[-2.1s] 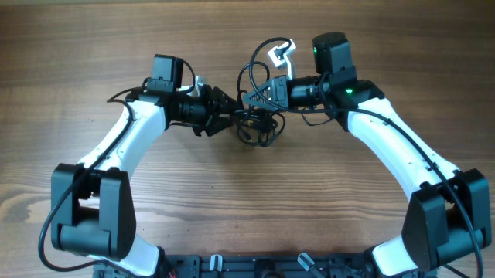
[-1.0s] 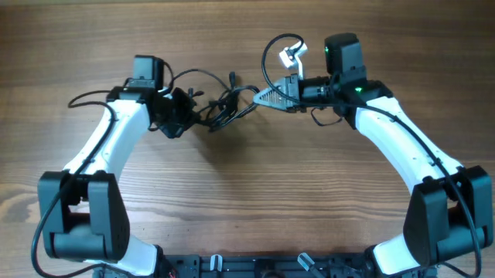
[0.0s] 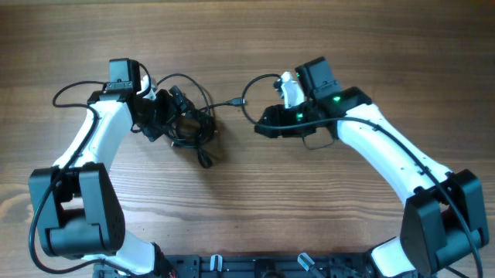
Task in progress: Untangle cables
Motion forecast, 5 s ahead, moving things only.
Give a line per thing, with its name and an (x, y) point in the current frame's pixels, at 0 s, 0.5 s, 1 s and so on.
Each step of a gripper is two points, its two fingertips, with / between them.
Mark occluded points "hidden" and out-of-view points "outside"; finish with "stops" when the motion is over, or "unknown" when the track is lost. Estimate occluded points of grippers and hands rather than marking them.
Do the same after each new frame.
thick coiled black cable: (190, 122) (189, 120) (201, 116) (208, 112) (220, 106) (227, 110) stops
thin black cable: (199, 137) (198, 137) (206, 139) (217, 135) (236, 128) (247, 122) (247, 122) (247, 122) (247, 122) stops
robot's left gripper: (170, 126)/(193, 106) (157, 131)/(183, 109) (183, 120)/(207, 104) (181, 121)/(205, 104) (190, 119)/(205, 109) (203, 120)/(217, 111) (203, 120)/(219, 111) (202, 121)/(220, 110) (202, 121)/(220, 110) (201, 122)/(222, 109) (211, 124)/(220, 118)
robot's right gripper: (256, 129)/(273, 129) (203, 145)/(219, 139) (199, 151)/(210, 147) (213, 149)/(214, 149) (242, 137)/(245, 136) (253, 129)/(264, 130) (244, 131)/(254, 126) (246, 129)/(252, 122) (250, 129)/(254, 124) (250, 124)/(251, 124) (244, 110)/(245, 110)

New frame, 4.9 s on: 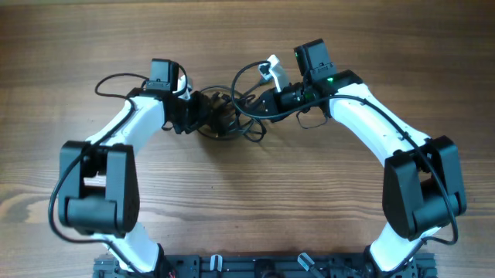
thick coiled black cable: (225, 114) (223, 113) (238, 127) stops
thin black cable: (247, 120) (247, 110) (262, 135) stops
robot's left gripper: (207, 121)/(218, 114) (216, 124)/(219, 122) stops
robot's right gripper: (248, 111)/(248, 111) (246, 89)/(246, 89) (291, 82)/(291, 82) (245, 135)/(248, 130) (261, 142)/(264, 134) (271, 138)/(273, 133) (264, 136)/(267, 129) (269, 137)/(269, 137) (273, 125)/(280, 118) (266, 134)/(272, 117) (264, 135)/(264, 135)

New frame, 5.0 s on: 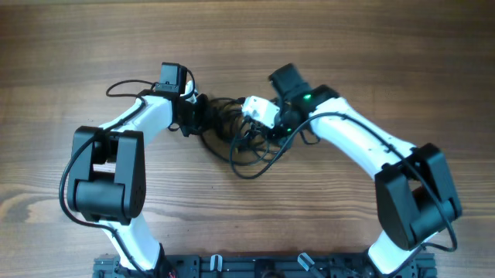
thick coiled black cable: (236, 127) (238, 122) (238, 118) (232, 122) (229, 122) (228, 122) (226, 122) (234, 115) (239, 108) (241, 106) (238, 102)
thin black cable: (260, 137) (263, 125) (261, 116) (262, 123) (258, 128) (255, 131) (251, 131) (255, 122) (259, 121) (262, 118) (259, 113)
robot's left gripper: (216, 124)/(222, 120) (216, 124)/(222, 120) (212, 123)/(212, 122) (195, 122)/(196, 121) (192, 122)/(199, 113) (196, 128)/(209, 116) (197, 120)/(214, 110) (205, 137)/(226, 126) (224, 129)/(239, 116) (235, 122)/(235, 122) (204, 125)/(212, 111)
robot's right gripper: (264, 135)/(264, 135) (269, 114)/(269, 113) (283, 99)/(283, 99) (308, 109)/(308, 109) (309, 111)/(326, 116) (263, 135)/(279, 130) (252, 144)/(261, 139) (255, 125)/(256, 125) (255, 124)/(256, 124) (258, 120)/(258, 120) (258, 108)/(258, 108)

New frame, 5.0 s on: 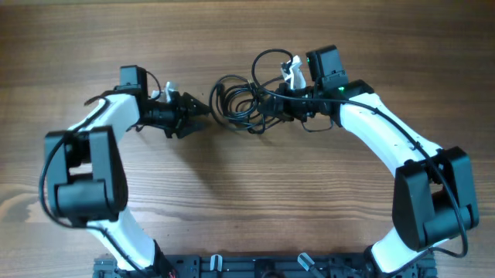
thick coiled black cable: (237, 103) (238, 100) (237, 100) (239, 95) (240, 90) (247, 86) (241, 97) (241, 100) (241, 100) (242, 98) (234, 109)
thin black cable: (259, 114) (258, 109) (261, 111) (257, 110) (254, 109) (254, 110) (246, 125) stops
robot's left gripper: (205, 125)/(213, 111) (243, 129)/(249, 116) (254, 134)/(260, 123) (255, 128)/(255, 127) (243, 121)/(243, 121) (218, 103)/(218, 103) (202, 128)/(204, 126) (198, 140)/(214, 125) (214, 121)/(231, 106) (218, 113)/(232, 100) (216, 123)/(216, 123)
robot's right gripper: (259, 109)/(259, 109) (255, 100)/(255, 100) (255, 100)/(255, 100) (253, 102)/(253, 102) (258, 110)/(258, 110) (285, 119)/(285, 119) (276, 117)/(277, 117) (274, 118)/(274, 118) (265, 122)/(266, 122) (261, 124)/(261, 124) (253, 117)/(253, 117)

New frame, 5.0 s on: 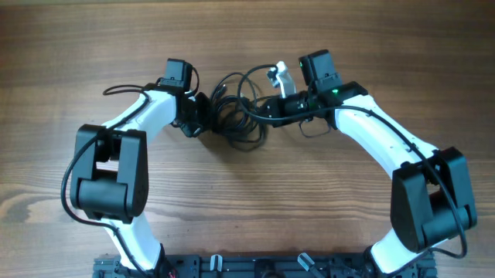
thick coiled black cable: (234, 109) (228, 105) (220, 105) (212, 104) (213, 103) (219, 104) (224, 104) stops
thin black cable: (245, 124) (252, 87) (314, 101) (376, 115) (382, 145) (379, 157) stops
robot's left gripper: (216, 123)/(216, 123) (214, 123)/(214, 123) (213, 123)/(213, 123) (182, 123)/(182, 122) (191, 120)/(192, 119) (197, 120)/(199, 118) (199, 119)/(201, 117) (202, 127)/(219, 113) (180, 122)/(206, 105) stops
robot's right gripper: (253, 117)/(253, 117) (280, 64)/(280, 64) (373, 71)/(374, 71) (418, 87)/(418, 87) (420, 100)/(445, 128) (420, 100)/(445, 129) (420, 100)/(445, 129) (420, 100)/(445, 129) (420, 100)/(445, 129) (421, 95)/(433, 124) (371, 160)/(388, 183)

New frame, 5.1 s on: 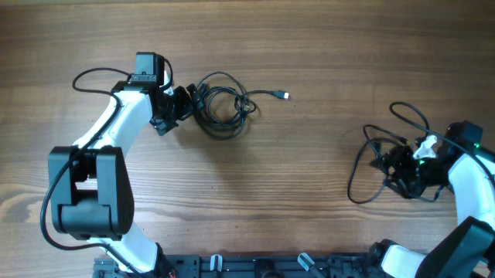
thick coiled black cable: (225, 107) (225, 107) (225, 107) (225, 107) (225, 107) (225, 107) (225, 108) (226, 112) (233, 121) (238, 130) (238, 132)
thin black cable: (378, 160) (415, 126) (426, 114) (430, 110) stops
robot's left gripper: (178, 123)/(205, 105) (178, 123)/(205, 105) (178, 123)/(205, 105) (178, 123)/(205, 105) (178, 122)/(205, 104) (180, 121)/(203, 106) (191, 113)/(192, 112) (199, 113)/(205, 110) stops
robot's right gripper: (371, 164)/(383, 181) (436, 85)/(436, 85) (452, 62)/(456, 66) (426, 59)/(447, 84) (340, 94)/(364, 113) (307, 109)/(335, 121) (270, 110)/(297, 116) (235, 103)/(257, 107) (270, 116)/(272, 116) (264, 120)/(274, 122) (250, 121)/(260, 121)

